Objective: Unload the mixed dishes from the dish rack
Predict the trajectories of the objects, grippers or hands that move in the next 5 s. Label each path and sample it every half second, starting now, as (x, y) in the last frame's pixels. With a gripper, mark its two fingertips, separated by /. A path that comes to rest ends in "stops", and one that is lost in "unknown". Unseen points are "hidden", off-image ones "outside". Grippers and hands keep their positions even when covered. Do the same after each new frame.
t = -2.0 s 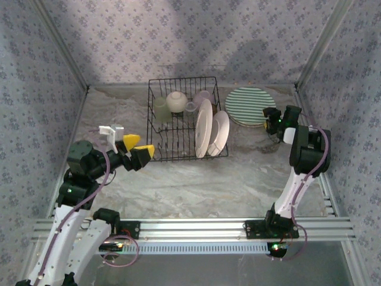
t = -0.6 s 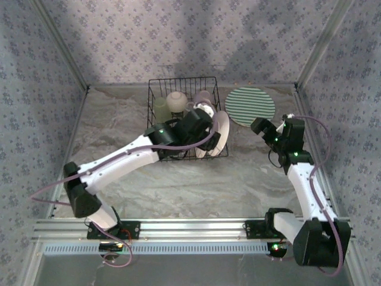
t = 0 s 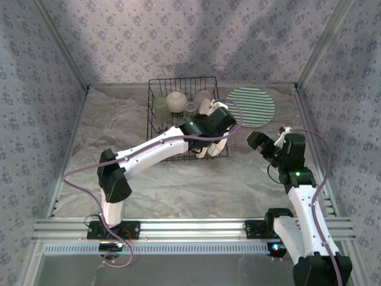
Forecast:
pink, blue and red patchwork plate: (204, 128) (204, 128) (204, 128) (204, 127) (204, 127) (204, 126) (203, 123) (190, 122) (178, 124) (185, 120) (191, 120)
robot's left gripper: (202, 121)/(217, 128) (205, 117)/(215, 121) (207, 118)/(211, 120) (207, 115)/(208, 116) (209, 114)/(210, 114) (210, 114)/(211, 114) (210, 110)/(210, 111) (200, 105)/(201, 105) (162, 107)/(163, 107) (159, 106)/(160, 106) (168, 106)/(168, 106)
robot's right gripper: (250, 136)/(264, 146) (248, 139)/(262, 149) (247, 140)/(260, 149) (245, 143)/(258, 152) (245, 144)/(257, 152) (245, 143)/(257, 152) (244, 143)/(256, 152) (244, 144)/(256, 151) (241, 143)/(253, 150) (236, 139)/(248, 145) (231, 134)/(240, 141)

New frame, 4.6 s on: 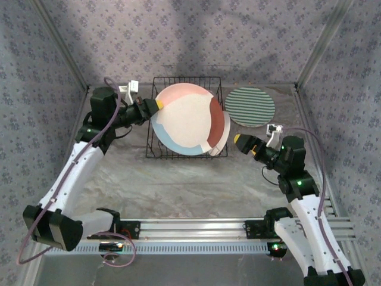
pink, blue and red patchwork plate: (188, 119) (192, 121) (196, 123) (203, 119) (210, 114) (218, 109) (234, 104) (255, 100) (254, 99) (253, 102) (252, 105)
robot's left gripper: (162, 105)/(162, 105) (169, 106)/(169, 106) (171, 109)/(171, 109) (171, 111)/(171, 110) (170, 112)/(171, 109) (164, 119)/(169, 112) (153, 129)/(161, 132) (150, 135)/(160, 141) stops
robot's right gripper: (236, 137)/(247, 143) (228, 134)/(237, 140) (221, 130)/(226, 135) (222, 130)/(224, 132) (222, 129)/(222, 130) (232, 123)/(232, 123) (265, 106)/(265, 107) (271, 111)/(271, 111) (267, 109)/(267, 109) (265, 112)/(265, 112) (264, 114)/(264, 115)

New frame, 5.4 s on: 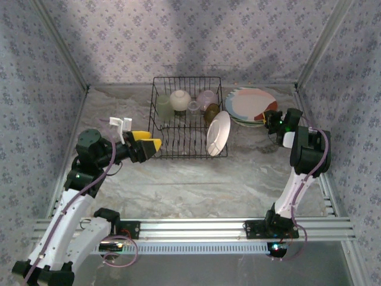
white plate with dark emblem: (218, 133) (218, 133) (218, 133) (218, 133) (218, 133) (218, 133) (218, 133) (209, 137) (207, 138) stops
black wire dish rack: (187, 118) (187, 118) (187, 118) (187, 118) (187, 118) (187, 118) (187, 118) (180, 119) stops
robot's left gripper: (151, 135)/(160, 141) (151, 135)/(160, 141) (151, 135)/(160, 140) (151, 135)/(160, 141) (152, 135)/(161, 141) (158, 141)/(168, 145) (164, 143)/(178, 148) (184, 142)/(201, 151) (203, 138)/(221, 150) (210, 131)/(224, 141) (209, 127)/(218, 133)
robot's right gripper: (264, 112)/(264, 115) (262, 110)/(263, 120) (259, 102)/(265, 118) (257, 106)/(267, 121) (256, 107)/(267, 121) (247, 112)/(261, 125) (229, 136)/(246, 146) (219, 141)/(236, 149) (235, 138)/(251, 148) (247, 149)/(261, 158) (247, 154)/(259, 161)

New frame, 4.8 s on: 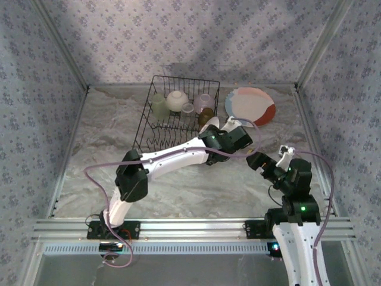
white plate with dark emblem: (207, 138) (206, 138) (204, 136) (203, 135) (203, 133) (203, 132) (204, 128) (190, 126) (194, 135) (200, 138) (200, 138)
robot's left gripper: (211, 130)/(222, 137) (211, 126)/(217, 131) (210, 126)/(211, 127) (207, 124)/(208, 124) (209, 122)/(209, 122) (209, 121)/(209, 121) (207, 115)/(208, 115) (185, 110)/(186, 110) (177, 122)/(178, 122) (182, 125)/(183, 125) (182, 125)/(183, 125)
robot's right gripper: (248, 153)/(261, 161) (245, 155)/(255, 161) (244, 153)/(254, 159) (244, 153)/(252, 159) (243, 151)/(251, 157) (243, 149)/(251, 156) (242, 149)/(250, 155) (241, 148)/(248, 154) (226, 148)/(234, 154) (215, 141)/(223, 146) (215, 140)/(221, 143)

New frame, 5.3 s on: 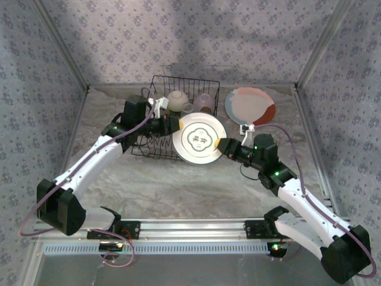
white plate with dark emblem: (199, 138) (199, 137) (204, 139) (234, 120) (250, 110) (249, 105) (248, 103) (248, 105) stops
robot's left gripper: (181, 126)/(182, 125) (181, 125)/(182, 125) (173, 128)/(186, 125) (163, 127)/(177, 128) (151, 134)/(165, 141) (151, 134)/(166, 141) (152, 134)/(167, 142) (153, 135)/(168, 143) stops
robot's right gripper: (216, 142)/(219, 144) (217, 141)/(217, 141) (222, 141)/(222, 142) (248, 127)/(249, 128) (263, 118)/(263, 119) (260, 113)/(260, 114) (260, 108)/(260, 109) (259, 111)/(260, 111) (259, 111)/(260, 112) (259, 109)/(261, 116) (261, 104)/(268, 118)

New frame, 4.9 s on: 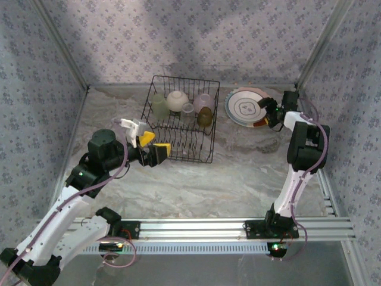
robot's left gripper: (155, 136)/(170, 145) (156, 136)/(171, 144) (158, 133)/(174, 138) (154, 122)/(175, 122) (151, 111)/(172, 110) (150, 104)/(169, 102) (150, 99)/(168, 97) (150, 101)/(165, 98) stops
robot's right gripper: (259, 105)/(266, 118) (258, 92)/(270, 106) (226, 109)/(244, 113) (209, 125)/(227, 123) (207, 125)/(224, 123) (206, 127)/(223, 124) (206, 127)/(222, 125) (205, 128)/(222, 125) (204, 127)/(220, 125) (202, 127)/(217, 124) (202, 127)/(217, 124)

